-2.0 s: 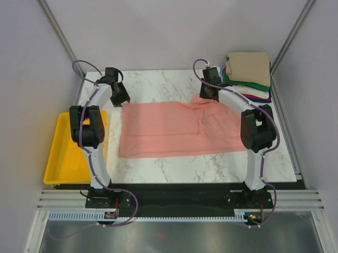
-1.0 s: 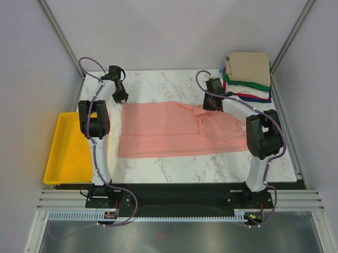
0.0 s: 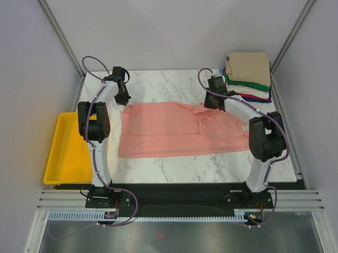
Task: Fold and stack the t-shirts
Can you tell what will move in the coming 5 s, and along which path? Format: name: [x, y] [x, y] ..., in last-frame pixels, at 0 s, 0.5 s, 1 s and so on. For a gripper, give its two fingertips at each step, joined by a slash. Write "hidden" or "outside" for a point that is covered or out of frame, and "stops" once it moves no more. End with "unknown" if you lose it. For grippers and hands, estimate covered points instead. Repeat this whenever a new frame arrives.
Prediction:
salmon pink t-shirt: [184, 130] [184, 130] [185, 132] [186, 137] [186, 138] [186, 138] [185, 137] [173, 131] [177, 133] stops
robot's left gripper: [125, 105]/[125, 105] [123, 103]/[123, 103] [121, 108]/[121, 108] [119, 113]/[119, 113] [121, 121]/[121, 121] [132, 121]/[135, 120] [133, 129]/[135, 128] [139, 152]/[142, 151] [161, 170]/[167, 168] [142, 149]/[150, 146] [148, 103]/[155, 100]
robot's right gripper: [208, 105]/[208, 105] [208, 103]/[208, 103] [218, 110]/[218, 110] [228, 127]/[228, 127] [226, 140]/[232, 142] [220, 135]/[231, 139] [208, 123]/[217, 127] [183, 99]/[190, 102] [164, 96]/[174, 97] [171, 94]/[182, 95] [168, 157]/[179, 154]

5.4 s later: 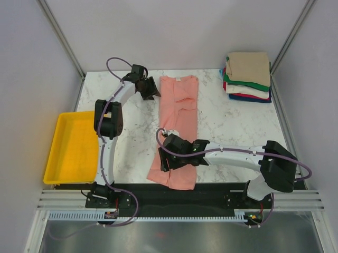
salmon pink t-shirt: [177, 134] [177, 134] [177, 134] [177, 133] [174, 130] [169, 125] [167, 124] [167, 124] [170, 124] [173, 125] [175, 125]
robot's left gripper: [155, 99]/[161, 96] [161, 100]/[165, 98] [162, 100]/[164, 99] [163, 100]/[163, 100] [159, 93]/[159, 93] [153, 90]/[156, 89] [139, 87]/[151, 83] [152, 147]/[165, 147] [158, 149]/[169, 148] [164, 151]/[175, 151] [167, 154]/[178, 154]
robot's right gripper: [161, 169]/[172, 165] [162, 177]/[169, 175] [164, 176]/[166, 175] [165, 176]/[165, 176] [166, 173]/[166, 173] [172, 178]/[173, 177] [175, 131]/[187, 130] [176, 91]/[185, 92] [166, 98]/[174, 99] [163, 96]/[171, 98] [167, 92]/[175, 95]

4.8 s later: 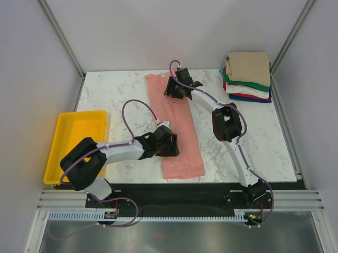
salmon pink t-shirt: [175, 125] [176, 125] [178, 126] [177, 130] [172, 135] [172, 135] [172, 135] [172, 135] [172, 135] [172, 127] [173, 115]
robot's left gripper: [167, 154]/[178, 154] [169, 155]/[179, 155] [170, 156]/[180, 156] [170, 158]/[181, 158] [152, 163]/[167, 164] [143, 178]/[156, 179] [147, 186]/[157, 185] [149, 187]/[157, 186] [155, 185]/[155, 185] [161, 163]/[161, 163] [154, 131]/[154, 131]
robot's right gripper: [165, 94]/[173, 96] [171, 92]/[172, 92] [181, 85]/[183, 89] [185, 76]/[190, 86] [188, 110]/[200, 115] [191, 172]/[203, 172] [190, 186]/[196, 187] [191, 185]/[193, 185] [192, 185]/[192, 185] [189, 164]/[189, 164] [194, 128]/[194, 128]

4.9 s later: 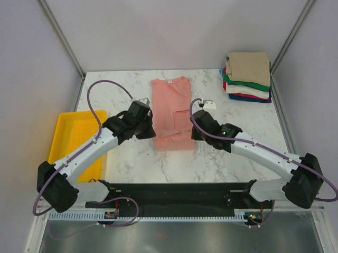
robot's left gripper: [155, 135]/[155, 135] [155, 117]/[155, 117] [156, 116]/[156, 116] [153, 109]/[159, 107] [154, 108]/[161, 107] [163, 144]/[167, 143] [160, 149]/[164, 148] [161, 138]/[166, 137] [164, 148]/[169, 148] [165, 152]/[169, 152] [161, 155]/[167, 154]
robot's right gripper: [194, 131]/[194, 131] [194, 117]/[194, 117] [191, 114]/[191, 114] [184, 107]/[192, 107] [185, 109]/[188, 109] [187, 141]/[188, 141] [190, 144]/[192, 145] [178, 122]/[181, 122] [173, 125]/[176, 125] [174, 109]/[177, 109] [183, 86]/[194, 85]

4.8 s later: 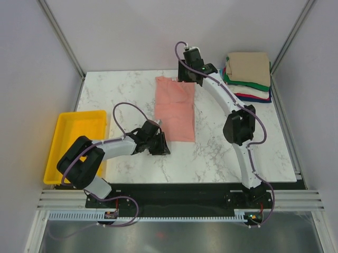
salmon pink t-shirt: [175, 109] [175, 109] [175, 109] [174, 109] [174, 113] [173, 129] [174, 132] [173, 132] [174, 127] [171, 120] [170, 120]
robot's left gripper: [166, 153]/[170, 153] [147, 141]/[160, 138] [150, 140]/[159, 137] [155, 138]/[161, 135] [161, 142]/[161, 142] [157, 152]/[157, 152] [158, 142]/[158, 142] [154, 135]/[154, 135] [158, 113]/[158, 113] [149, 106]/[156, 102] [147, 107]/[157, 105]
robot's right gripper: [179, 79]/[189, 79] [191, 122]/[204, 123] [189, 138]/[196, 141] [188, 138]/[190, 139] [193, 143]/[193, 143] [200, 152]/[200, 152] [202, 137]/[202, 137] [197, 131]/[197, 131] [193, 111]/[193, 111] [185, 99]/[196, 102] [184, 127]/[193, 129]

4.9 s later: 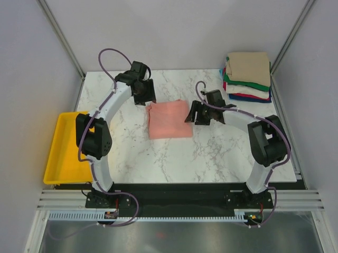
salmon pink t-shirt: [170, 120] [167, 122] [166, 123] [166, 122] [168, 120] [203, 92] [228, 63] [243, 55] [240, 52] [245, 54] [248, 64]
robot's left gripper: [146, 104]/[155, 102] [148, 116]/[156, 116] [141, 113]/[150, 113] [141, 116]/[149, 116] [141, 115]/[150, 115] [125, 118]/[142, 118] [123, 142]/[139, 141] stops
robot's right gripper: [185, 121]/[195, 124] [176, 135]/[189, 136] [185, 119]/[197, 122] [179, 109]/[186, 113] [183, 116]/[183, 116] [207, 81]/[207, 81] [238, 49]/[238, 49] [255, 37]/[255, 37] [251, 37]/[251, 37] [257, 37]/[257, 37] [261, 50]/[261, 50]

